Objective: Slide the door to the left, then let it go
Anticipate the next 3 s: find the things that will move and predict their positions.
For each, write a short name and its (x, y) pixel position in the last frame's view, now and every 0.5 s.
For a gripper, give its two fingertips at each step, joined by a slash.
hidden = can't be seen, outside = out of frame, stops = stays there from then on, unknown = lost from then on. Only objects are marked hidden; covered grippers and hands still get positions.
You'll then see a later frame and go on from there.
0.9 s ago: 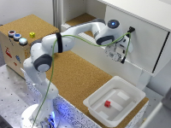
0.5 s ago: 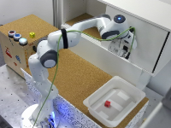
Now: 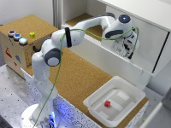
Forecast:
white sliding cabinet door: (132, 39) (132, 39) (132, 39) (133, 39) (133, 39) (131, 38) (127, 37)
gripper: (131, 48)/(122, 43) (131, 46)/(122, 41) (132, 45)/(123, 40) (131, 44)/(123, 41) (129, 43)/(126, 42) (127, 43)/(125, 42) (122, 41)/(120, 39)

